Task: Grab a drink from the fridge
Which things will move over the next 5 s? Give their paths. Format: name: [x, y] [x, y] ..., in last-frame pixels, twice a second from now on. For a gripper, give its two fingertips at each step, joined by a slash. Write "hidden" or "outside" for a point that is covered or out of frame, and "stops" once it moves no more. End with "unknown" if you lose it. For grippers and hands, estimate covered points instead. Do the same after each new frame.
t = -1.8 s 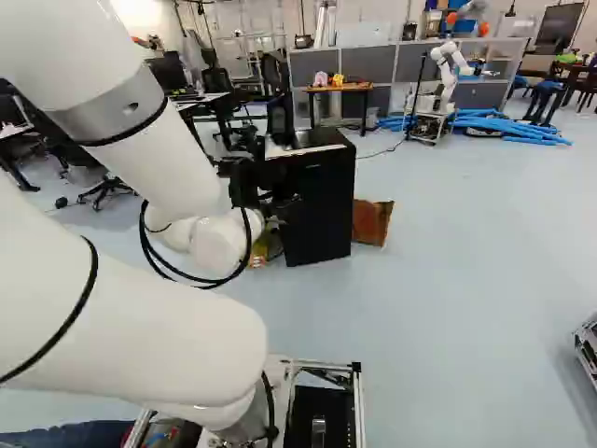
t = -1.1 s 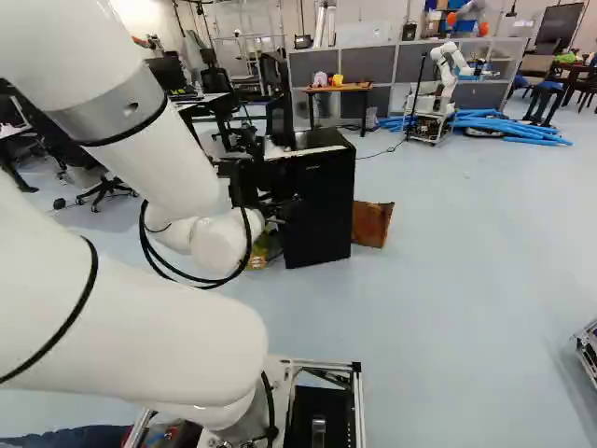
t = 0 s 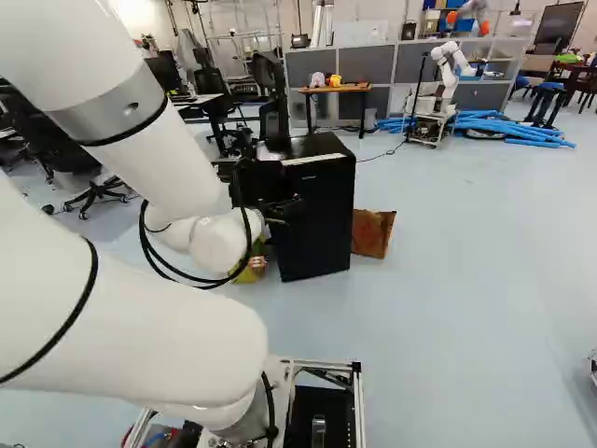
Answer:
black mini fridge door: [311, 219] [310, 224] [309, 226] [309, 228] [308, 229] stops
gripper with orange fingertips: [262, 189]/[299, 196] [262, 189]/[299, 196] [262, 189]/[299, 196] [262, 189]/[299, 196] [262, 189]/[299, 196] [262, 189]/[299, 196] [260, 189]/[298, 196] [255, 189]/[293, 197] [249, 189]/[288, 197] [241, 189]/[280, 197] [229, 193]/[268, 201]

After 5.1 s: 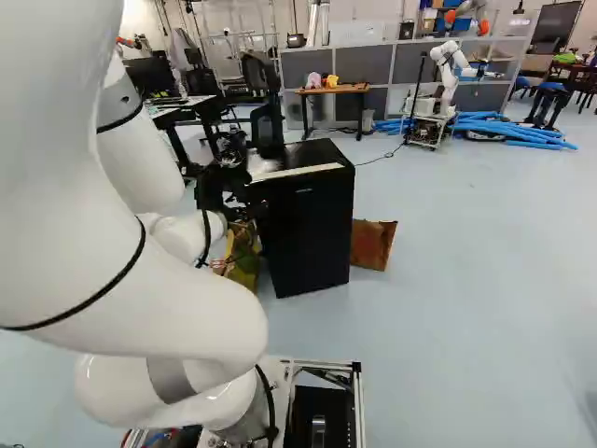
gripper with orange fingertips: [227, 194]/[266, 203] [217, 199]/[256, 207] [211, 203]/[250, 209] [210, 205]/[249, 210] [216, 204]/[252, 209] [227, 200]/[259, 206] [235, 196]/[264, 203] [237, 192]/[266, 200] [239, 189]/[267, 197] stops

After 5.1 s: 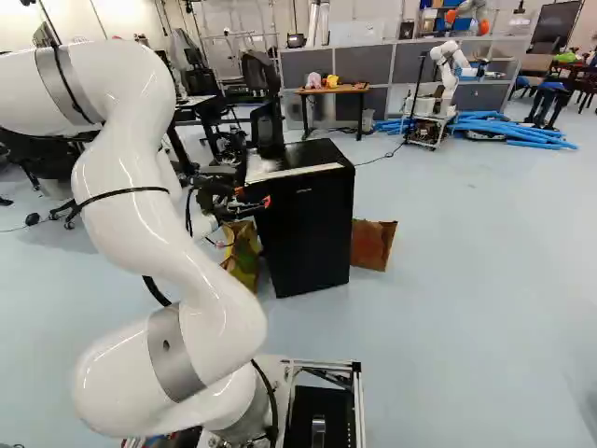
black mini fridge door: [307, 232] [307, 232] [307, 232] [307, 232] [307, 232] [307, 233] [307, 236] [307, 239] [308, 241] [309, 243] [312, 247]
gripper with orange fingertips: [243, 188]/[270, 197] [243, 188]/[271, 197] [244, 187]/[271, 196] [245, 186]/[272, 195] [246, 185]/[273, 195] [247, 185]/[274, 196] [249, 188]/[275, 199] [249, 195]/[276, 205] [251, 199]/[278, 209] [254, 203]/[282, 214] [261, 207]/[289, 219]

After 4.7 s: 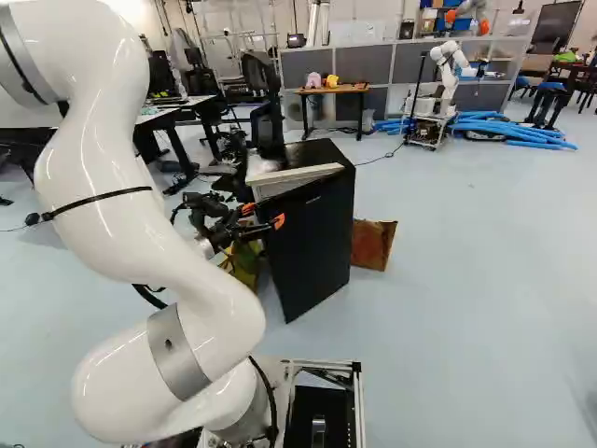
black mini fridge door: [310, 245] [313, 248] [317, 252] [323, 255] [328, 257] [332, 258] [335, 259] [339, 259] [348, 261] [357, 261] [368, 261]
gripper with orange fingertips: [256, 204]/[284, 216] [265, 209]/[292, 221] [275, 214]/[301, 227] [286, 219]/[311, 235] [298, 224]/[321, 243] [310, 224]/[329, 248] [322, 225]/[337, 253] [334, 225]/[345, 258] [348, 223]/[357, 259] [364, 225]/[368, 263] [381, 225]/[380, 264]

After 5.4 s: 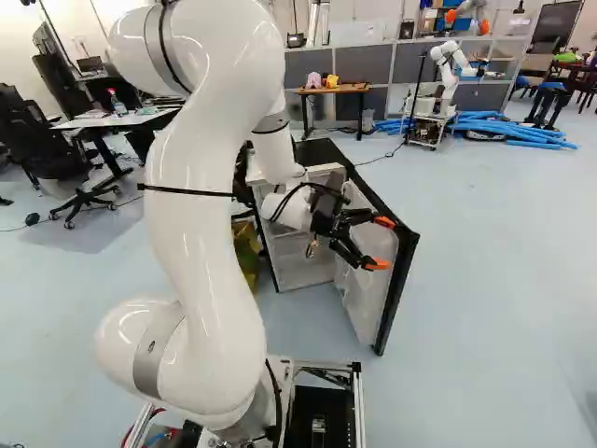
black mini fridge door: [375, 260] [385, 259] [394, 255] [396, 253] stops
gripper with orange fingertips: [395, 225]/[391, 265] [409, 219]/[408, 259] [423, 211]/[424, 248] [416, 203]/[426, 237] [410, 194]/[427, 226] [386, 191]/[412, 218] [360, 190]/[393, 211] [333, 192]/[371, 206] [313, 193]/[352, 200] [294, 197]/[332, 199] [281, 204]/[317, 204]

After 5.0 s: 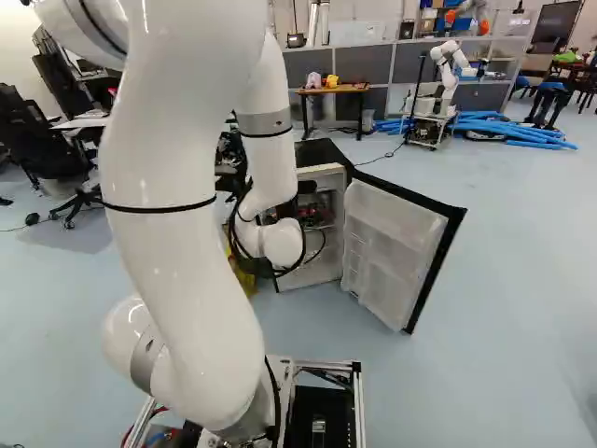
gripper with orange fingertips: [281, 204]/[317, 204] [283, 207]/[318, 206] [285, 209]/[319, 208] [288, 210]/[320, 209] [291, 211]/[321, 210] [294, 212]/[323, 211] [296, 213]/[324, 212] [298, 214]/[325, 213] stops

